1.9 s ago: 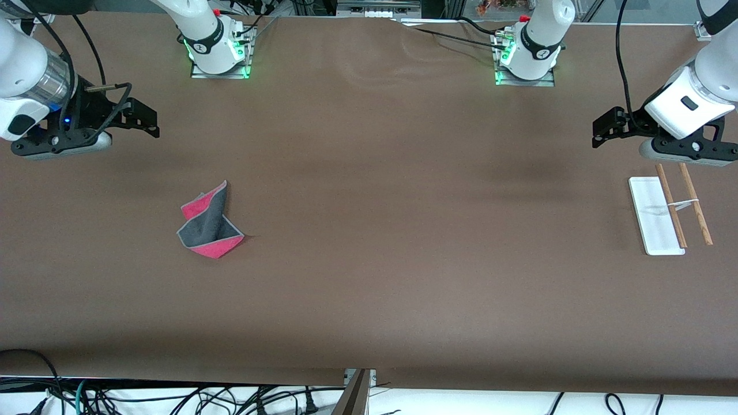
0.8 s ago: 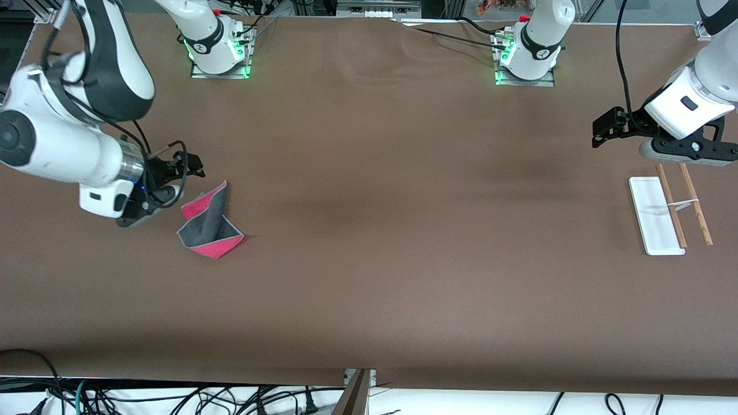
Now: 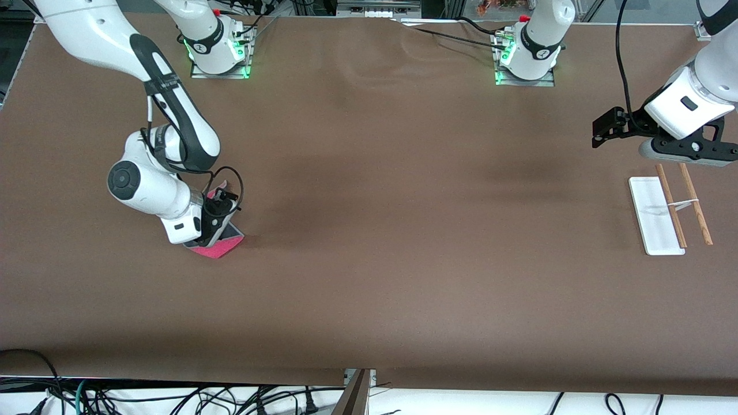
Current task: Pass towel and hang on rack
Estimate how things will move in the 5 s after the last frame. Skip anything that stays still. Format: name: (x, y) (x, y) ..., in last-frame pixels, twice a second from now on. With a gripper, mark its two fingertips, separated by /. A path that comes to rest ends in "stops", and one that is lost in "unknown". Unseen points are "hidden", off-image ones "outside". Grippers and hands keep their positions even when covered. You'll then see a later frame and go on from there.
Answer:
pink and grey towel: (210, 225) (210, 225) (210, 225) (211, 225) (218, 224) (236, 212) (234, 194) (288, 176) (329, 165) (367, 165) (384, 163)
robot's left gripper: (595, 143)/(640, 149) (595, 143)/(640, 149) (595, 143)/(640, 149) (595, 143)/(640, 149) (595, 143)/(640, 149) (595, 143)/(640, 148) (595, 143)/(640, 148) (581, 141)/(626, 148) (505, 143)/(538, 155) (456, 145)/(479, 167) (436, 156)/(448, 187)
robot's right gripper: (219, 237)/(236, 210) (226, 242)/(242, 215) (234, 242)/(243, 224) (237, 238)/(238, 237) (226, 230)/(226, 229) (212, 197)/(213, 196) (225, 170)/(225, 170) (264, 147)/(265, 147) (319, 134)/(319, 134) (375, 131)/(376, 131) (405, 132)/(405, 132)

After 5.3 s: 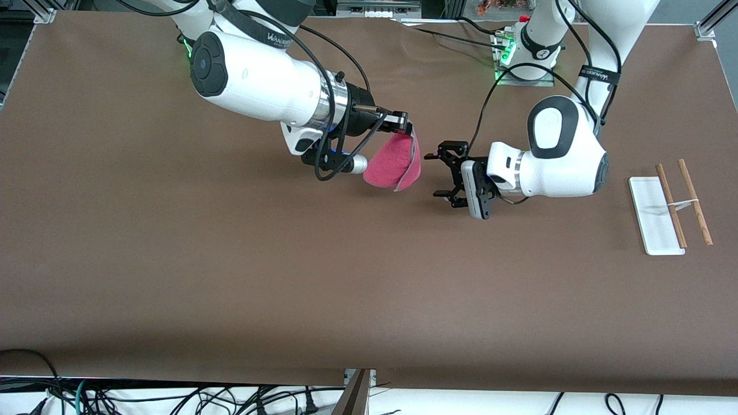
pink and grey towel: (394, 163) (398, 163) (397, 165) (397, 165) (402, 172) (412, 194) (440, 203) (515, 198) (590, 197) (658, 192) (681, 191)
robot's left gripper: (428, 158)/(436, 191) (414, 158)/(421, 191) (407, 154)/(413, 187) (404, 164)/(406, 178) (406, 171)/(406, 172) (406, 172)/(406, 172) (440, 182)/(440, 183) (527, 173)/(527, 174) (611, 172)/(611, 172) (683, 164)/(684, 164) (733, 160)/(733, 160)
robot's right gripper: (408, 130)/(409, 130) (408, 130)/(409, 130) (409, 131)/(409, 131) (409, 131)/(409, 131) (407, 131)/(412, 132) (387, 134)/(417, 138) (315, 152)/(352, 153) (208, 145)/(249, 140) (119, 143)/(165, 132) (113, 137)/(157, 130) (113, 141)/(159, 134)

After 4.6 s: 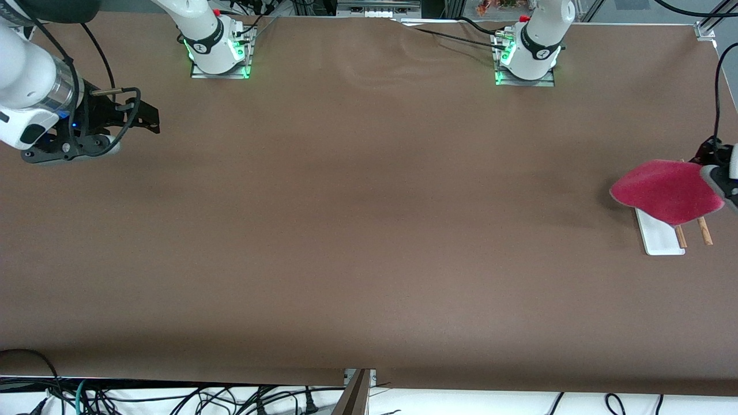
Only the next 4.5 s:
pink and grey towel: (668, 190) (684, 191) (688, 192) (684, 193) (675, 195) stops
robot's left gripper: (691, 162)/(692, 162) (737, 160)/(737, 161) (729, 173)/(730, 174) (721, 174)/(725, 178) (716, 168)/outside (720, 156)/outside (651, 153)/(689, 175) (596, 158)/(642, 169) (616, 138)/(661, 144) (614, 140)/(658, 145)
robot's right gripper: (111, 137)/(156, 129) (113, 142)/(159, 135) (115, 140)/(160, 135) (106, 141)/(151, 137) (96, 143)/(141, 139) (89, 144)/(134, 140) stops

